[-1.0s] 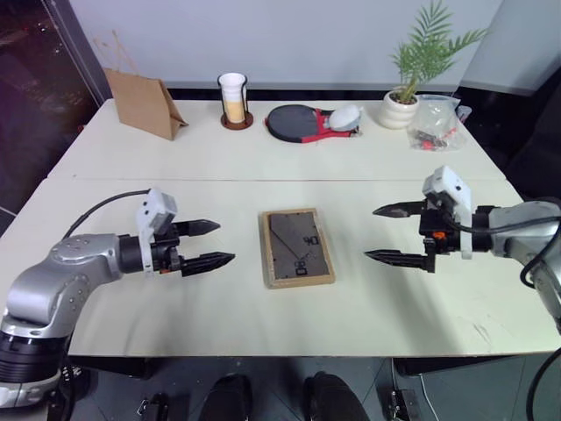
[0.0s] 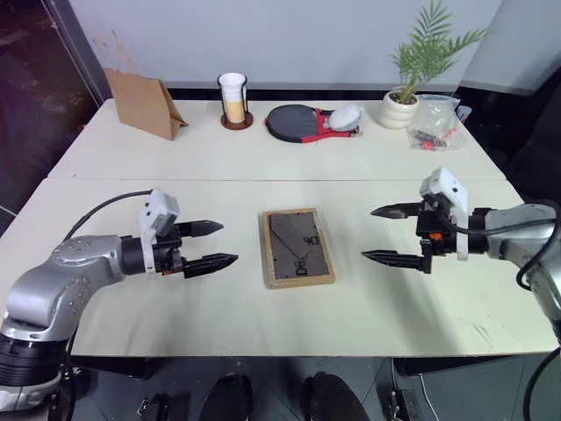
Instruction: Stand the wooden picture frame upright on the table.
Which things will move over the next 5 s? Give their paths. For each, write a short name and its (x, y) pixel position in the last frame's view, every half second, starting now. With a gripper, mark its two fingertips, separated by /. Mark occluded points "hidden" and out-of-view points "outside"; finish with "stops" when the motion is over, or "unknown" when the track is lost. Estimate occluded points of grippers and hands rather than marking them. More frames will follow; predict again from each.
wooden picture frame: (297, 248) (297, 248) (297, 248) (297, 248) (289, 251) (286, 254) (282, 254) (274, 253) (274, 249) (278, 243) (278, 234)
left gripper: (224, 226)/(238, 257) (231, 233)/(241, 253) (252, 250)/(252, 252) (259, 256)/(259, 258) (257, 263)/(257, 265) (252, 269)/(252, 271) (251, 268)/(253, 268) (259, 268)/(264, 264) (258, 263)/(263, 258) (258, 258)/(263, 253) (258, 253)/(262, 247)
right gripper: (370, 213)/(361, 253) (365, 216)/(356, 245) (350, 242)/(350, 244) (325, 240)/(325, 242) (318, 249)/(318, 252) (315, 252)/(315, 254) (312, 259)/(312, 261) (305, 265)/(305, 268) (303, 267)/(303, 270) (303, 249)/(299, 257) (293, 210)/(280, 229)

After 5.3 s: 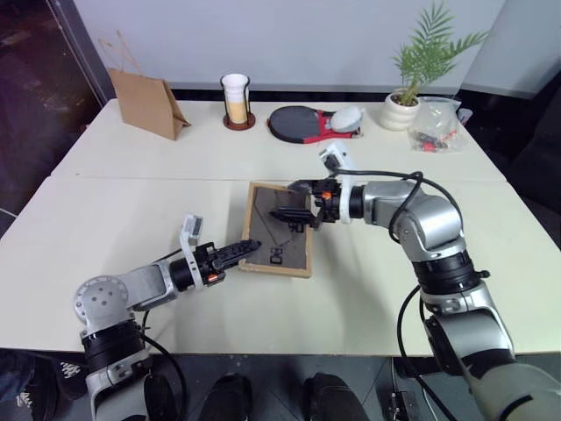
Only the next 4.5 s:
wooden picture frame: (278, 228) (277, 229) (277, 228) (275, 225) (272, 221) (274, 223) (279, 225) (287, 221) (291, 207) (289, 205)
left gripper: (258, 249)/(261, 243) (258, 250)/(262, 244) (258, 249)/(262, 243) (256, 246)/(260, 240) (253, 242)/(257, 236) (254, 244)/(259, 238) (258, 246)/(262, 240) (223, 246)/(229, 243) (197, 222)/(215, 236) (195, 214)/(219, 239)
right gripper: (287, 187)/(269, 213) (274, 192)/(260, 219) (271, 189)/(258, 220) (302, 178)/(288, 214) (317, 174)/(313, 210) (298, 175)/(303, 202) (287, 197)/(292, 204) (295, 195)/(299, 203) (297, 216)/(298, 222) (297, 234)/(295, 243)

